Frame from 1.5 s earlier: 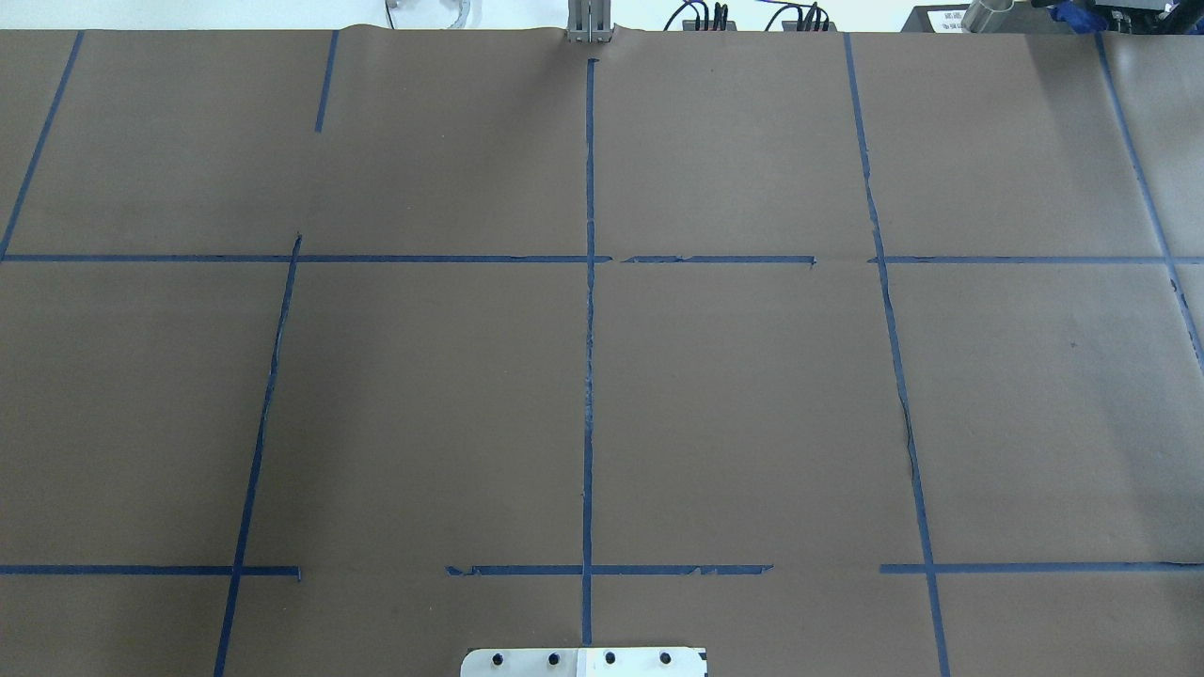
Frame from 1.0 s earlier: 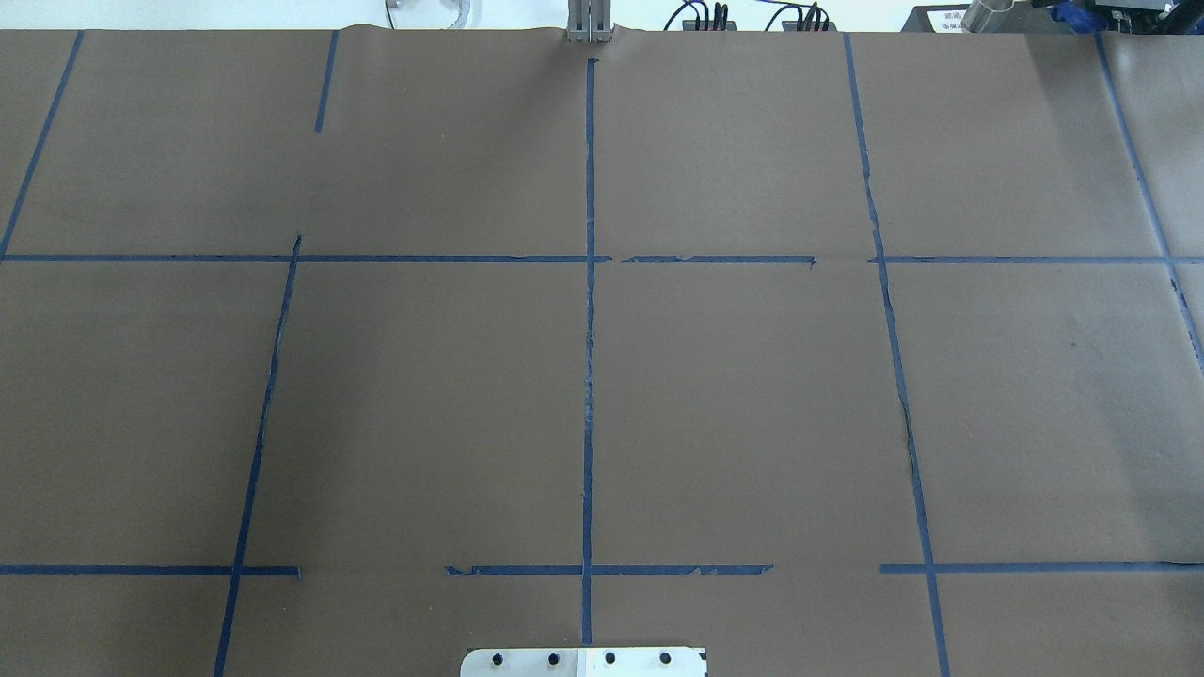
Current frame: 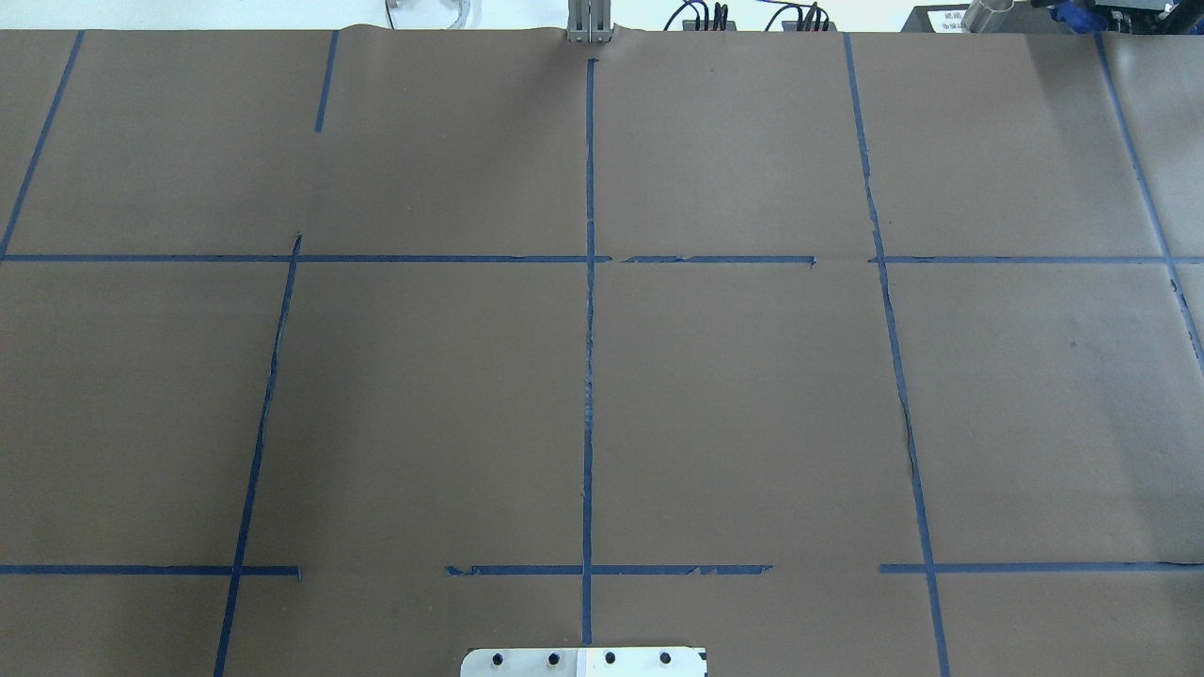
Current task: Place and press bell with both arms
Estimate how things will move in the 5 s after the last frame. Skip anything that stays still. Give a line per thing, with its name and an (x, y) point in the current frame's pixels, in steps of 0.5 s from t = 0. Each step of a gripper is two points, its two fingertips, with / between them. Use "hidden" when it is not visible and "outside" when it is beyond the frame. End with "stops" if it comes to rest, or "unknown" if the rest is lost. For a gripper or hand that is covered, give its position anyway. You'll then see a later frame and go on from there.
robot's left gripper: outside outside outside outside outside outside outside outside outside outside (167, 475)/(211, 474)

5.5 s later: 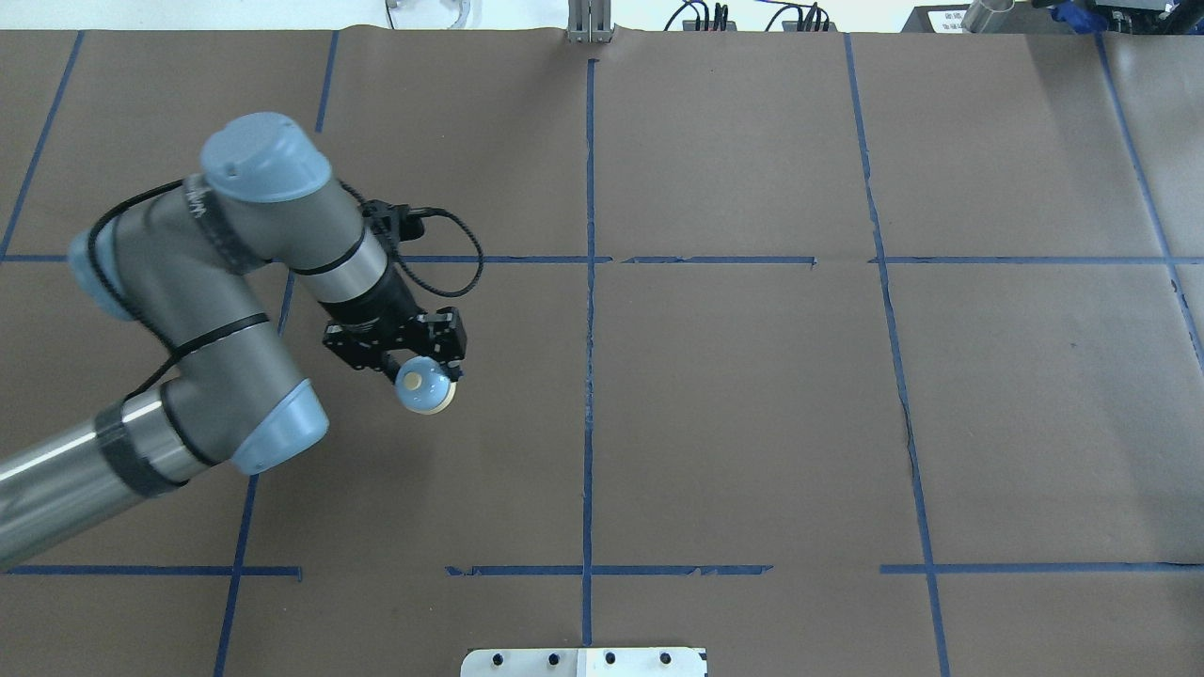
blue bell with cream button: (425, 385) (549, 328) (571, 321) (581, 320) (591, 320) stops
robot's left gripper: (404, 380)/(453, 375) (536, 319)/(584, 313) (559, 313)/(605, 309) (571, 313)/(620, 308) (572, 283)/(639, 275) (531, 245)/(603, 233) (361, 253)/(435, 237) (153, 274)/(230, 264) (21, 283)/(105, 282) outside/(63, 292) outside/(60, 292)
robot's right gripper: outside outside outside outside outside (1120, 292)/(1185, 289) (858, 288)/(932, 295) (639, 309)/(705, 325) (594, 299)/(603, 301) stops

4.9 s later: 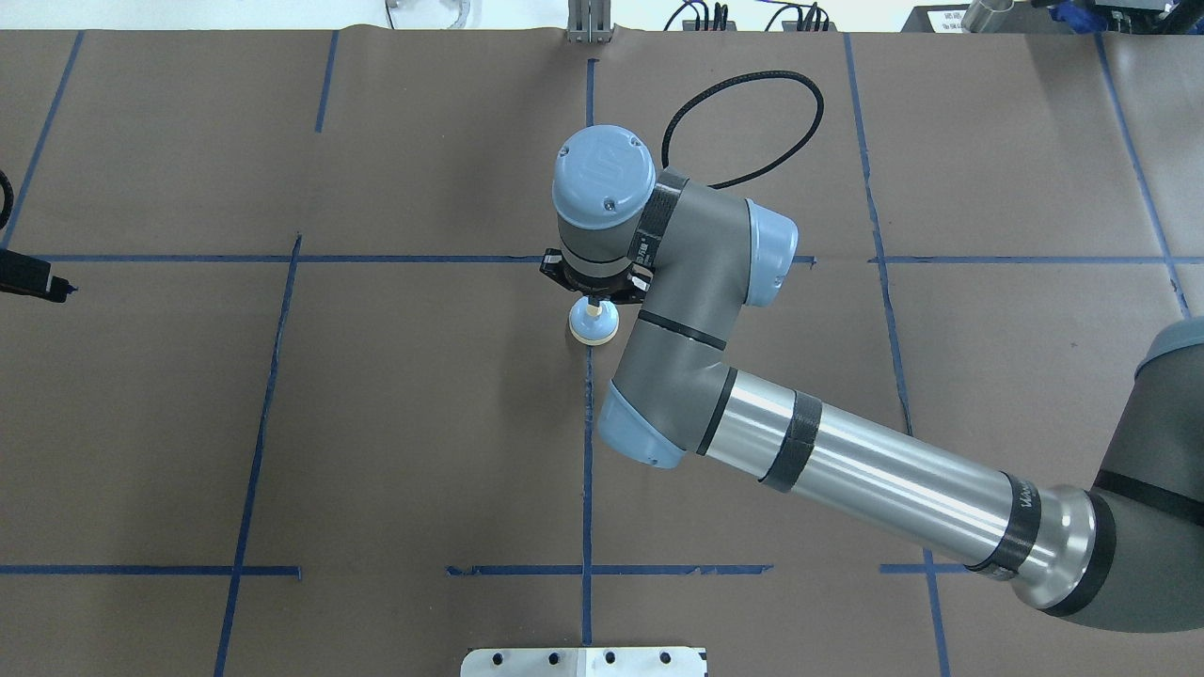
robot's left gripper: outside/(61, 292) outside/(59, 292) outside/(59, 291) outside/(59, 291) outside/(46, 304) outside outside outside outside stops
robot's right gripper: (592, 298)/(592, 298) (593, 310)/(593, 310) (592, 313)/(592, 313) (640, 285)/(640, 285) (864, 276)/(879, 281) (1119, 272)/(1187, 279) outside outside stops

